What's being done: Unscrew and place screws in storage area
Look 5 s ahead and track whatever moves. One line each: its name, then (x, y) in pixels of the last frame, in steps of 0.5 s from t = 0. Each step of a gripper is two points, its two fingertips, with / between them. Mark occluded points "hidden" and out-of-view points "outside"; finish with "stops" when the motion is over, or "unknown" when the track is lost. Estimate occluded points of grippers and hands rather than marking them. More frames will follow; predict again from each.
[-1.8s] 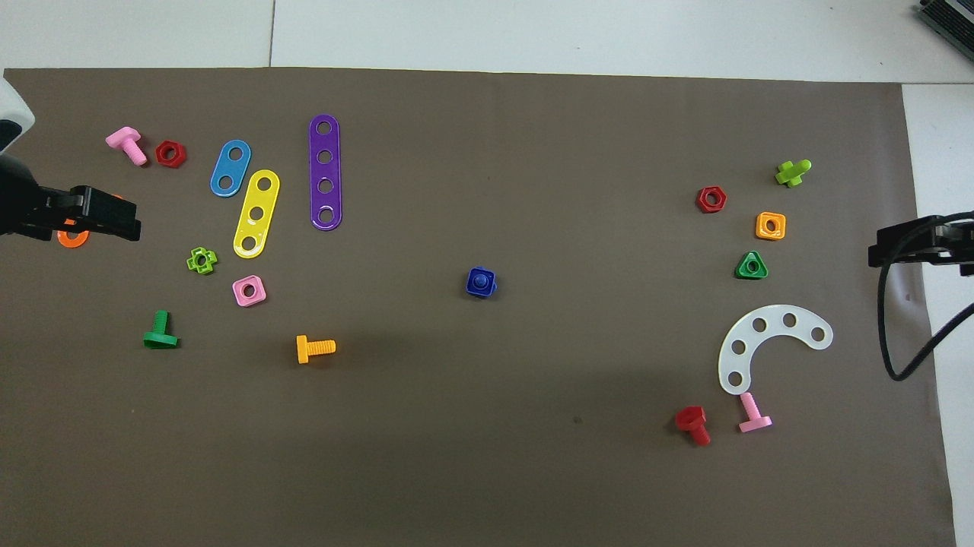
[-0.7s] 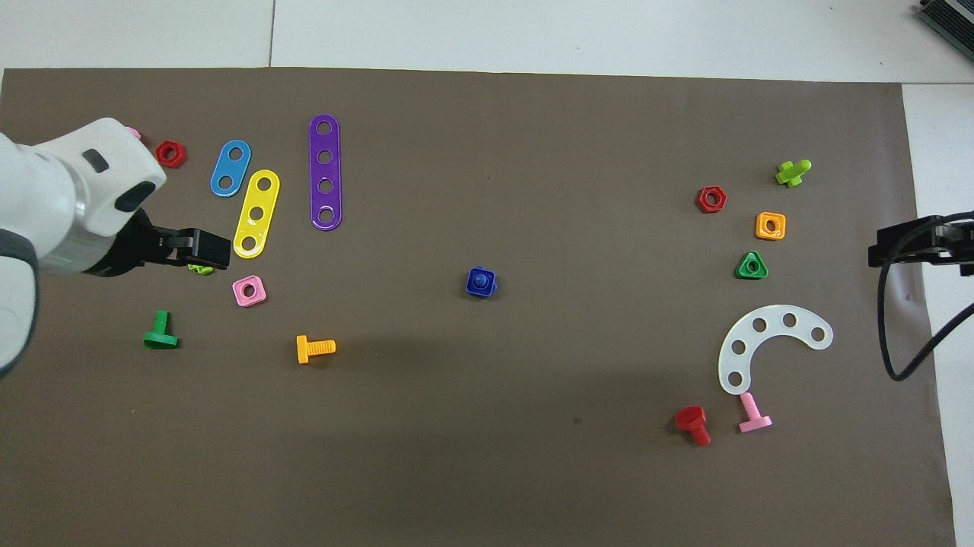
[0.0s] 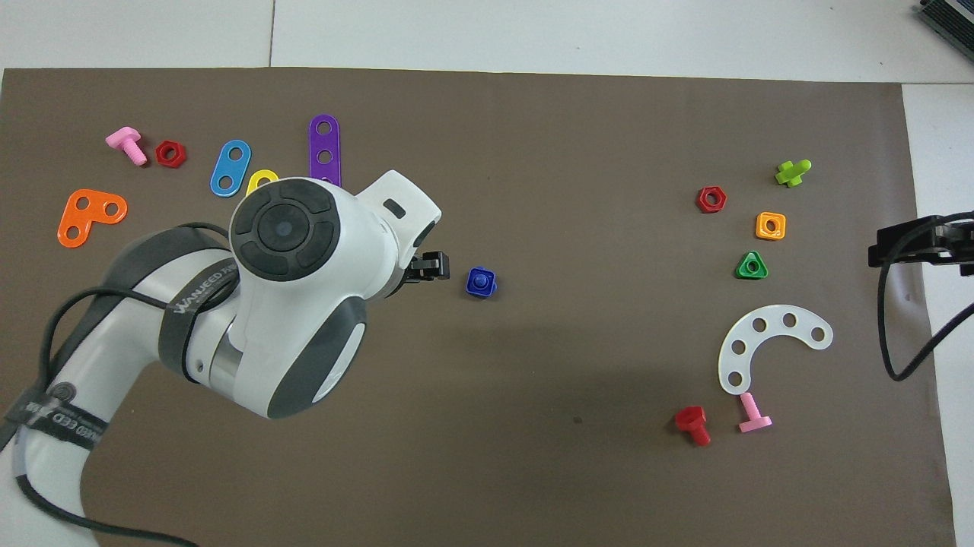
robot's left gripper: (427, 270)/(366, 273) (482, 260)/(428, 262) (506, 255)/(457, 256) (504, 270)/(457, 265) (501, 279)/(457, 272) (500, 283)/(460, 276) (497, 285)/(460, 279) stops

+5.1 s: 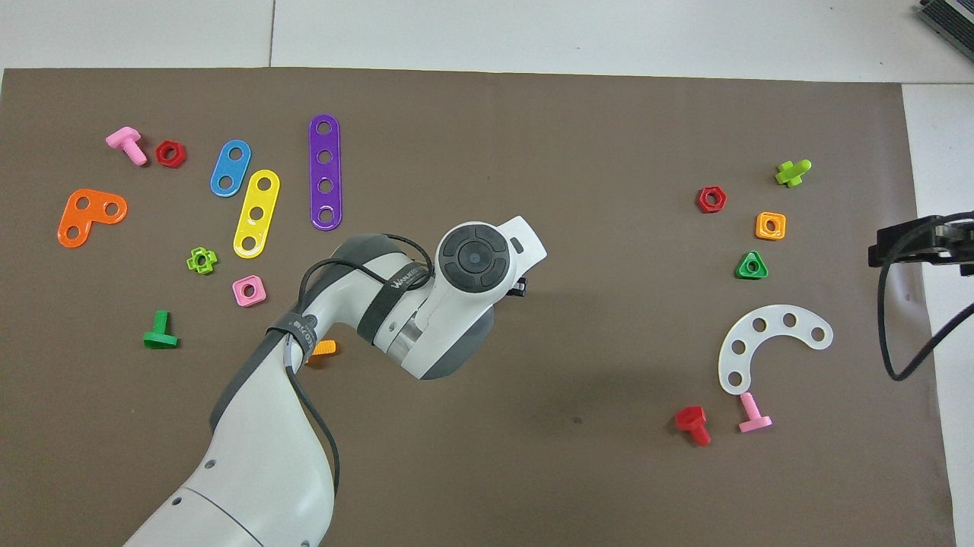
blue square nut: hidden hidden hidden (449, 246) (347, 239) (315, 268) (317, 277) stops
robot's left gripper: (492, 283)/(466, 278) (491, 280)/(465, 275) (491, 277)/(463, 272) (461, 248)/(431, 244) (360, 238)/(332, 232) (324, 269)/(299, 261) (316, 269)/(264, 255) (204, 225)/(136, 218) (100, 215)/(16, 215) (98, 236)/(10, 240) (94, 240)/(6, 244)
robot's right gripper: (963, 265)/(876, 257) (963, 265)/(876, 257) (963, 265)/(876, 257) (962, 265)/(875, 257) (956, 265)/(869, 258) (803, 247)/(726, 245) (617, 251)/(553, 244) (528, 263)/(471, 255) (507, 271)/(461, 267) (497, 280)/(460, 277) (494, 279)/(469, 277)

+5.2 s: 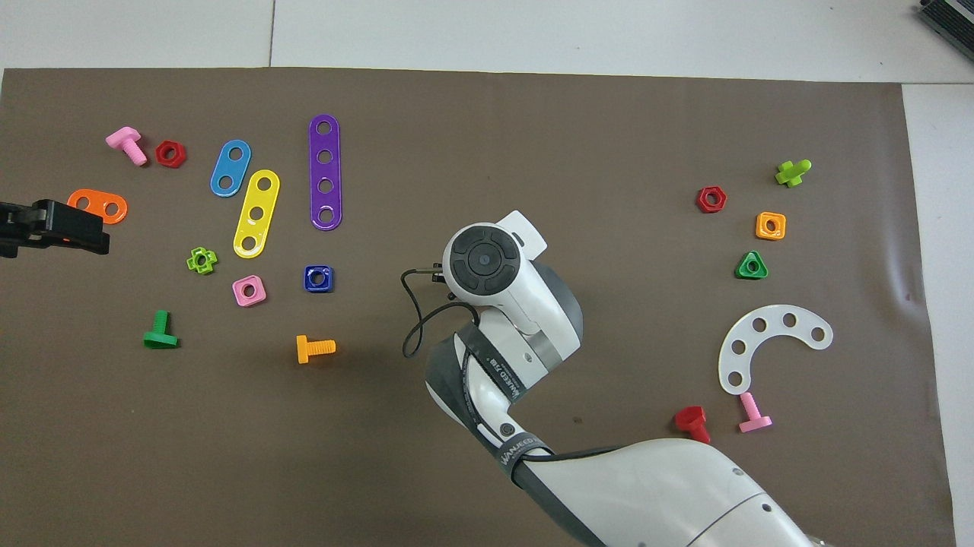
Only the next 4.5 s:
blue triangular-head screw: hidden hidden (586, 220) (682, 220) (719, 237) (707, 254) stops
robot's left gripper: (97, 243)/(9, 247) (108, 267)/(22, 269) (88, 267)/(1, 272) stops
robot's right gripper: (492, 279)/(470, 277) (487, 278)/(476, 278) (539, 235)/(527, 234) (710, 207)/(697, 207) (721, 243)/(709, 243) (714, 255)/(703, 254) (754, 231)/(706, 228) (884, 241)/(810, 231) (966, 273)/(879, 260) (952, 279)/(865, 268)

